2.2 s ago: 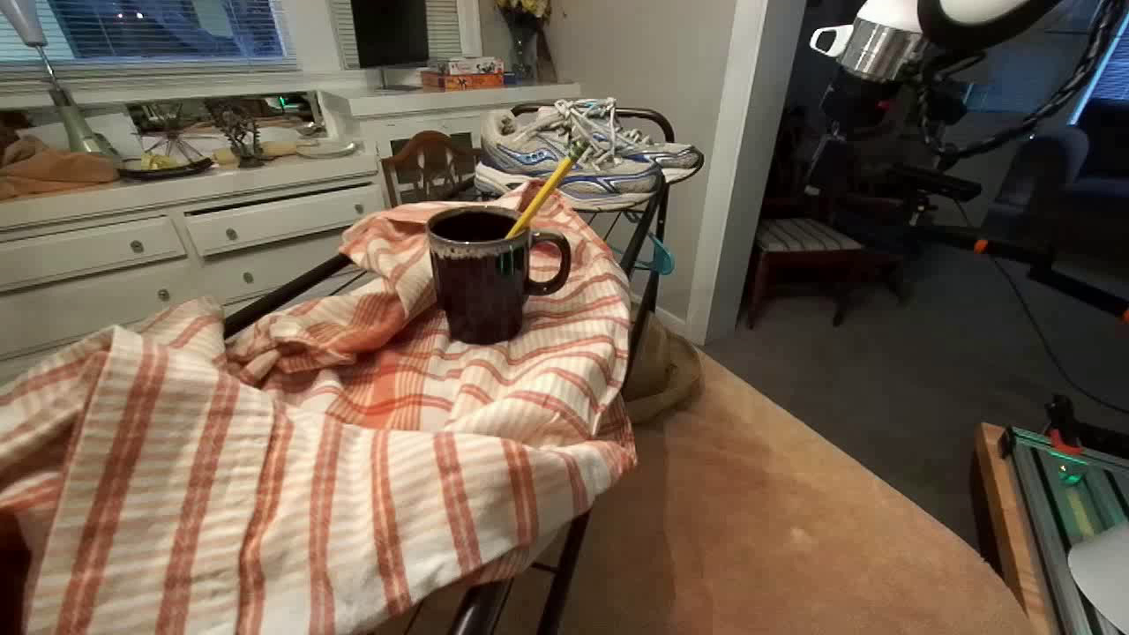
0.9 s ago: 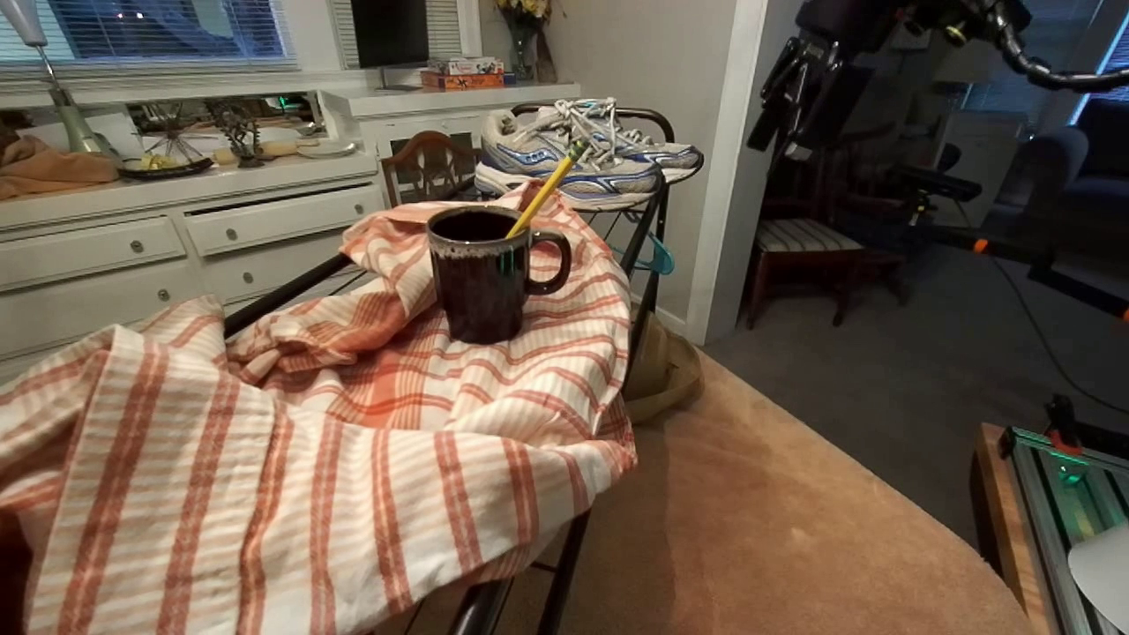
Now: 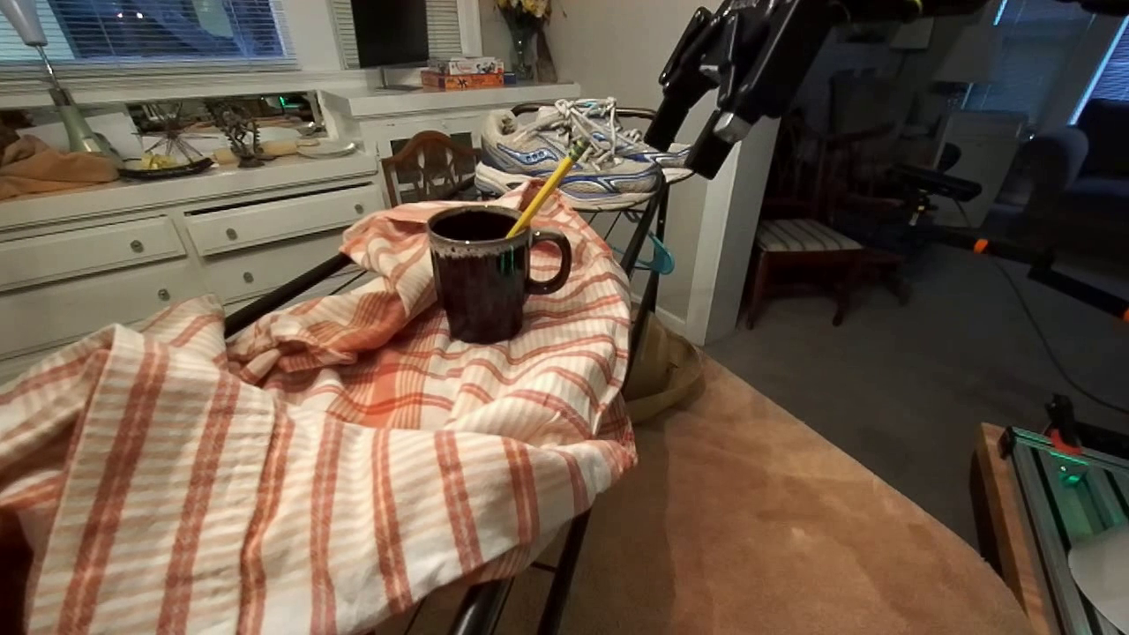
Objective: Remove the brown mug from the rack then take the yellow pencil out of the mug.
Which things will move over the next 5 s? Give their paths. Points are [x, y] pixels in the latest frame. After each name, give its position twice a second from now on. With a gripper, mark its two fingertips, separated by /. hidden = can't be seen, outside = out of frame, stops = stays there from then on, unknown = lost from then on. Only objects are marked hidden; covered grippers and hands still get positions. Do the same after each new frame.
brown mug: [490, 275] [490, 275] [490, 275] [490, 275] [490, 275] [490, 275] [489, 275] [506, 250] [622, 225] [795, 277] [821, 395]
yellow pencil: [524, 220] [524, 220] [524, 220] [524, 220] [524, 220] [524, 220] [523, 222] [549, 178] [659, 134] [807, 184] [826, 317]
gripper: [654, 149]/[695, 175] [647, 150]/[690, 177] [603, 178]/[641, 218] [577, 201]/[600, 246] [557, 228]/[565, 255] [552, 245]/[555, 260] [540, 250]/[544, 267] [535, 263]/[540, 272] [662, 181]/[682, 185] [840, 221]/[871, 224] [816, 350]/[841, 357]

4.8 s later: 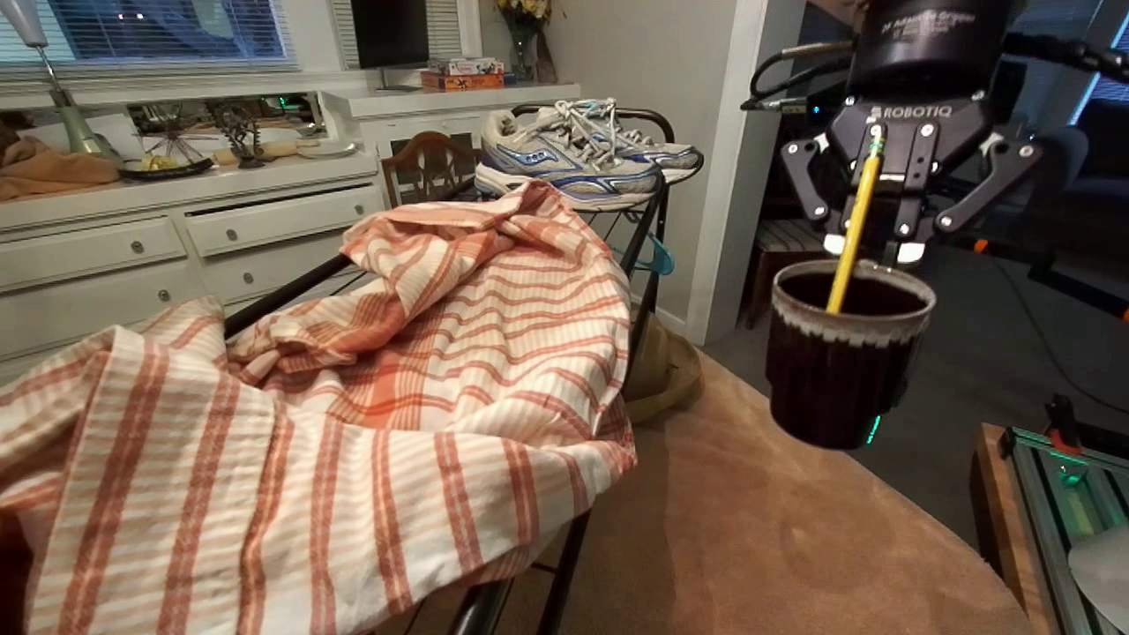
brown mug: [845, 351] [785, 462] [762, 511] [741, 556] [727, 566] [727, 588] [716, 605] [703, 617] stops
yellow pencil: [847, 263] [795, 399] [786, 461] [780, 518] [762, 529] [754, 556] [741, 578] [727, 596] stops
gripper: [844, 298]/[872, 303] [796, 414]/[817, 423] [766, 490]/[786, 503] [761, 512]/[781, 525] [750, 523]/[768, 534] [745, 547]/[762, 558] [732, 568]/[748, 578] [718, 585]/[734, 596] [706, 587]/[741, 609] [689, 535]/[771, 583] [686, 465]/[769, 512]

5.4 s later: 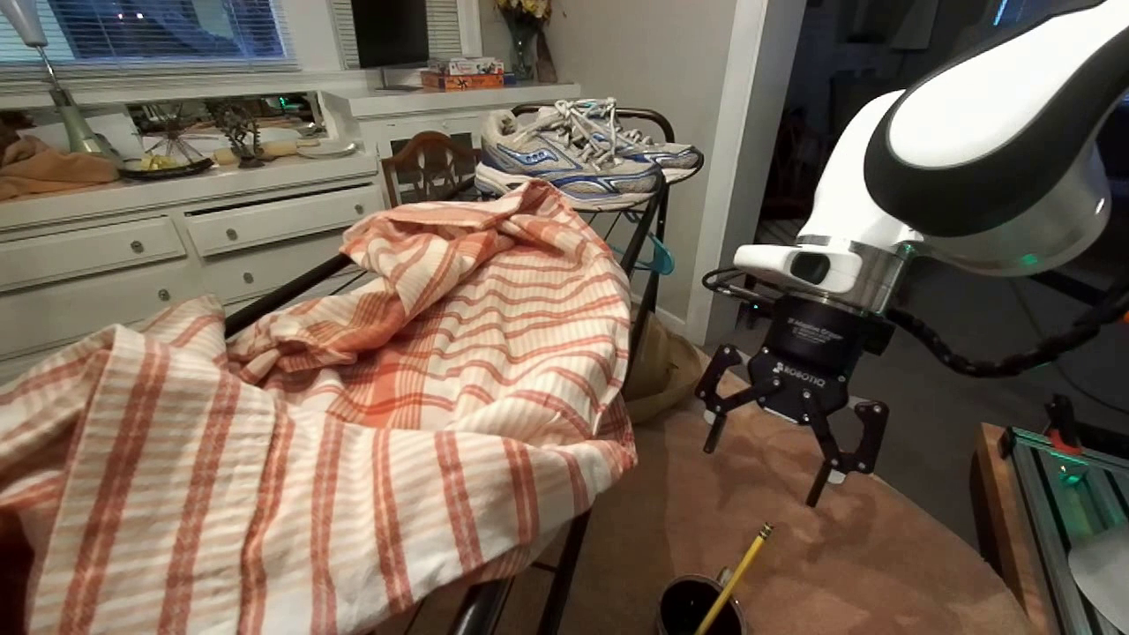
yellow pencil: [722, 601] [722, 601] [722, 601] [722, 601] [724, 602] [730, 606] [734, 603] [721, 562] [704, 485] [705, 446] [693, 467]
gripper: [712, 456]/[805, 503] [729, 459]/[823, 502] [742, 480]/[812, 512] [751, 502]/[820, 531] [761, 531]/[822, 557] [774, 547]/[808, 562] [769, 540]/[781, 545] [751, 499]/[761, 504] [741, 421]/[750, 426] [751, 377]/[760, 381] [736, 414]/[743, 418]

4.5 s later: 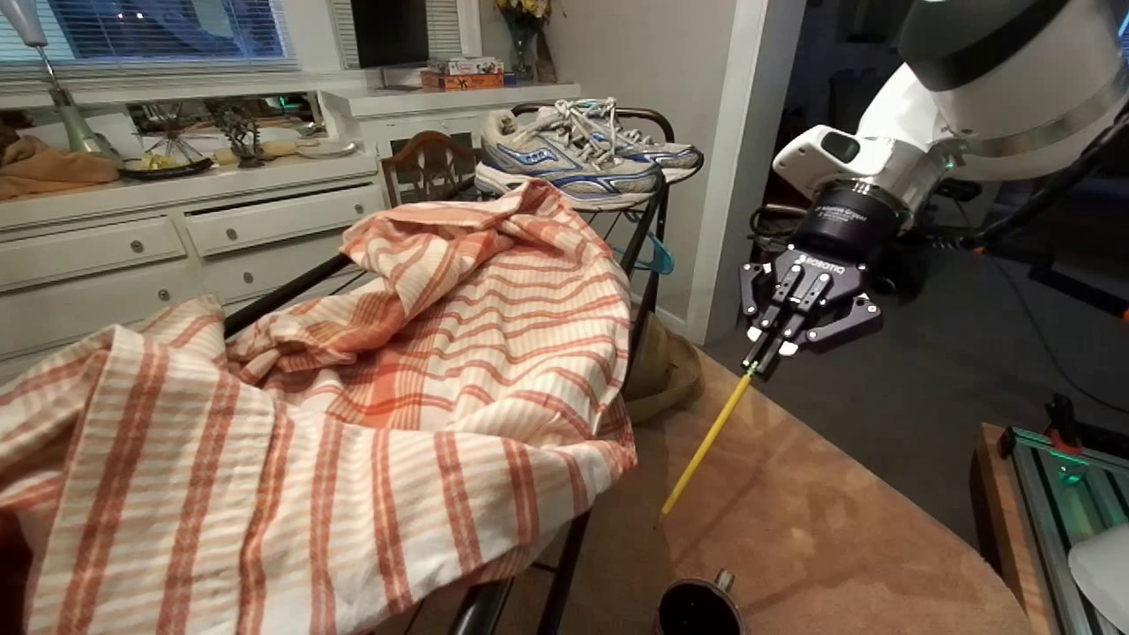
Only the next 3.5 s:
yellow pencil: [706, 444] [694, 466] [690, 494] [689, 518] [690, 534] [692, 549] stops
gripper: [751, 377]/[760, 381] [737, 411]/[744, 414] [732, 457]/[737, 459] [734, 475]/[737, 477] [735, 484]/[738, 486] [731, 477]/[747, 492] [731, 456]/[773, 492] [729, 407]/[769, 449]

